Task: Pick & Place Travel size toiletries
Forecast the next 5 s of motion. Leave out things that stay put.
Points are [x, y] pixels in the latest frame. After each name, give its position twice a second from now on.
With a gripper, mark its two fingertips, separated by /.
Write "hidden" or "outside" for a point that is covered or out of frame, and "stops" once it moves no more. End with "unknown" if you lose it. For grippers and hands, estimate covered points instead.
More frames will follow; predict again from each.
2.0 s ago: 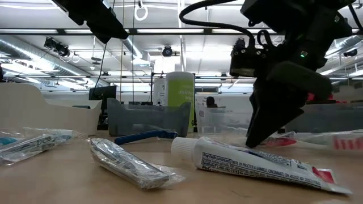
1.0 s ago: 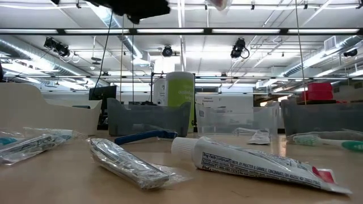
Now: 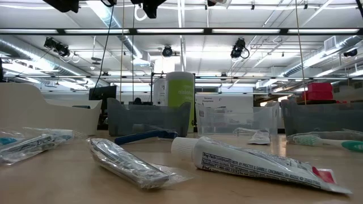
wrapped red and white toothbrush: hidden hidden hidden hidden [194, 1] [169, 27] [97, 39] [32, 84] hidden hidden hidden
robot's left gripper: outside outside outside outside outside [176, 35]/[176, 33] [98, 53]/[99, 52] [22, 94]/[24, 94] [27, 105]/[29, 105] [53, 95]/[55, 94] [137, 19]/[136, 6]
robot's right gripper: outside outside outside outside outside [169, 1]/[173, 10] [196, 42]/[197, 46] [202, 35]/[200, 45] [201, 33]/[199, 43] [199, 33]/[197, 42] [201, 29]/[199, 40]

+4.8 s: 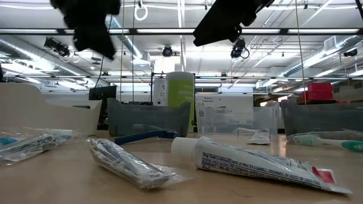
white toothpaste tube: [255, 164] [255, 164] [255, 164] [255, 164] [257, 164] [222, 141] [177, 112] [150, 106] [147, 129] stops
robot's left gripper: [115, 58]/[116, 51] [148, 24]/[145, 11] [178, 85]/[168, 77] [213, 135]/[202, 137] [198, 161]/[188, 172] [194, 160]/[190, 164] [143, 80]/[142, 82] [139, 103]/[141, 105] [139, 105]/[142, 108] [154, 93]/[153, 90] [130, 90]/[115, 85]
robot's right gripper: [196, 36]/[196, 44] [202, 27]/[199, 39] [200, 34]/[198, 43] [199, 42]/[199, 50] [201, 44]/[202, 52] [201, 44]/[202, 53] [209, 53]/[209, 60] [209, 53]/[210, 60] [213, 54]/[213, 62] [224, 51]/[222, 60] [221, 49]/[219, 58]

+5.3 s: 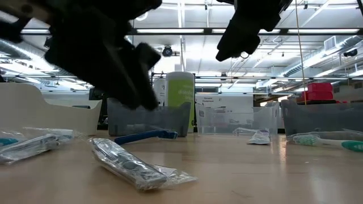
wrapped metal nail clipper: [133, 165] [138, 155] [143, 145] [172, 99] [189, 80] [195, 78] [196, 78] [199, 80] [206, 90] [223, 82] [241, 106]
robot's left gripper: [151, 108]/[134, 107] [130, 162]/[97, 169] [123, 170]/[109, 174] [172, 98]/[172, 99] [190, 82]/[191, 82] [195, 78]/[196, 79] [196, 79]/[198, 80] [197, 80]/[199, 80] [197, 83]/[200, 84] stops
robot's right gripper: [220, 50]/[218, 59] [219, 54]/[217, 62] [221, 75]/[219, 82] [220, 55]/[212, 61] [209, 70]/[207, 77] [208, 72]/[207, 77] [207, 75]/[207, 76] [210, 81]/[210, 82] [217, 93]/[217, 93] [234, 72]/[234, 72] [247, 99]/[249, 98]

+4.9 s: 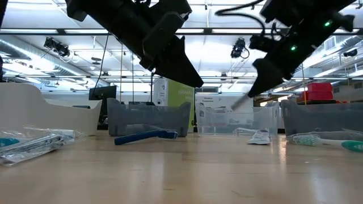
wrapped metal nail clipper: [243, 100] [235, 129] stops
blue disposable razor: [146, 136] [146, 136] [146, 136] [147, 136] [148, 137] [148, 137] [149, 137] [149, 137] [157, 137] [168, 138] [169, 138]
robot's left gripper: [197, 84]/[202, 84] [197, 84]/[202, 84] [197, 84]/[201, 84] [175, 109]/[180, 107] [142, 128]/[147, 129] [144, 130]/[149, 131] [152, 125]/[158, 124] [144, 136]/[150, 135] [143, 139]/[146, 139] [175, 118]/[175, 118] [174, 120]/[176, 118]
robot's right gripper: [249, 96]/[250, 95] [235, 94]/[239, 94] [220, 60]/[220, 65] outside/[245, 3] [246, 0]/[236, 14] [246, 1]/[236, 13] [246, 1]/[237, 13] [246, 1]/[237, 13] [239, 13]/[232, 23] [216, 76]/[212, 77] [212, 83]/[209, 84]

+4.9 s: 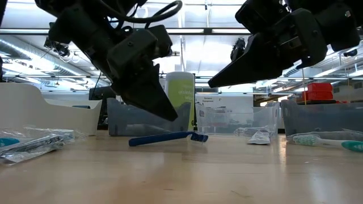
blue disposable razor: [168, 138] [170, 137] [175, 137] [190, 120] [203, 94] [199, 35] hidden hidden hidden hidden [177, 1]
robot's left gripper: [174, 119]/[176, 118] [168, 147]/[172, 148] [178, 143]/[179, 143] [202, 117]/[203, 117] [203, 101]/[205, 101] [203, 27]/[205, 25] [198, 5]/[198, 1] [190, 1]/outside outside outside outside
robot's right gripper: [213, 83]/[209, 85] [210, 78]/[207, 80] [209, 79]/[206, 80] [213, 93]/[209, 95] [219, 8]/[214, 18] [257, 22]/[251, 32] [228, 7]/[224, 18] [190, 7]/[190, 18] outside/[189, 5] outside outside

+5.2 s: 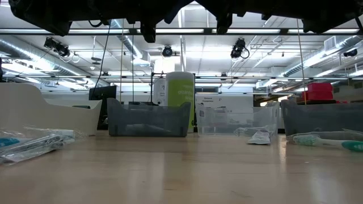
blue disposable razor: [177, 1] [180, 9] [216, 32] [294, 59] [346, 90] hidden hidden hidden hidden hidden hidden
robot's left gripper: outside [194, 4]/outside [187, 49]/[189, 42] [186, 54]/[187, 47] [186, 54]/[187, 47] [186, 54]/[187, 47] [186, 54]/[187, 47] [186, 54]/[187, 47] [182, 65]/[184, 58] [187, 49]/[187, 41] [140, 56]/[138, 39]
robot's right gripper: outside outside [196, 32]/[196, 33] [288, 56]/[288, 58] [338, 110]/[339, 110] [340, 121]/[341, 122] [357, 110]/[357, 113] [260, 35]/[262, 38] [252, 8]/[253, 13] [245, 11]/[247, 16] [238, 31]/[242, 37]

